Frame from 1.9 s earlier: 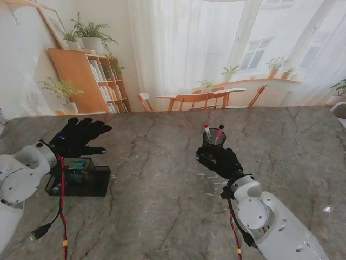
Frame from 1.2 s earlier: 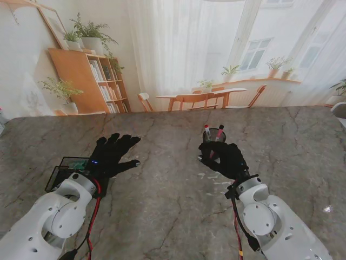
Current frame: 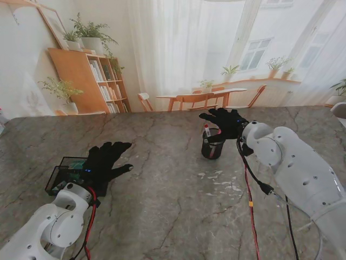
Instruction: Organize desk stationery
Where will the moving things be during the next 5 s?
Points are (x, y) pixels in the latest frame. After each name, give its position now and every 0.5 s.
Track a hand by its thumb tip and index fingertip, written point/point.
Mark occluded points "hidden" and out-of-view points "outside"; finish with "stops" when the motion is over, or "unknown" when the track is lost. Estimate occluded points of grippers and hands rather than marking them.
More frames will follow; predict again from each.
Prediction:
black mesh pen cup with markers: (213, 143) (213, 143) (213, 144) (208, 147) (197, 153) (174, 162) (167, 168) stops
right robot hand: (205, 141)/(200, 116) (203, 145)/(196, 123) (205, 150)/(197, 131) (203, 154)/(194, 136) (192, 159)/(184, 142) (171, 168)/(162, 150) (165, 177)/(151, 160) (164, 180)/(150, 164) (163, 182)/(148, 165) (162, 181)/(147, 163) (160, 168)/(148, 150)

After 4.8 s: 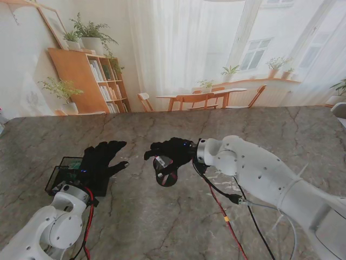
black mesh pen cup with markers: (166, 170) (166, 170) (166, 170) (166, 170) (166, 170) (167, 170) (164, 167) (156, 167) (145, 171) (132, 175) (126, 177)
left robot hand: (128, 164)/(126, 143) (129, 165)/(128, 144) (135, 165)/(136, 143) (156, 164)/(161, 138) (171, 166)/(177, 141) (178, 171)/(180, 146) (175, 166)/(177, 150) (167, 165)/(169, 155) (157, 170)/(159, 161) (144, 174)/(146, 165) (137, 177)/(139, 169)
right robot hand: (159, 175)/(145, 158) (161, 156)/(153, 136) (180, 150)/(180, 130) (195, 153)/(200, 136) (199, 153)/(204, 137) stops

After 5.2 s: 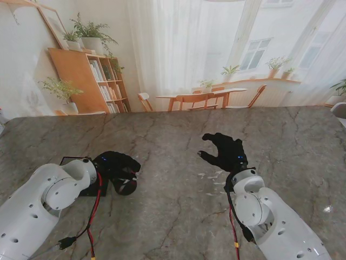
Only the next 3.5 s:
left robot hand: (136, 178)/(138, 170) (135, 179)/(140, 169) (135, 182)/(141, 164) (134, 176)/(141, 154) (128, 166)/(131, 141) (119, 152)/(115, 125) (111, 159)/(105, 140) (110, 160)/(105, 142)
right robot hand: (198, 153)/(203, 138) (198, 152)/(203, 138) (199, 152)/(203, 138) (199, 152)/(204, 138) (201, 150)/(205, 136) (204, 147)/(207, 133) (212, 146)/(216, 134) (214, 151)/(216, 140)

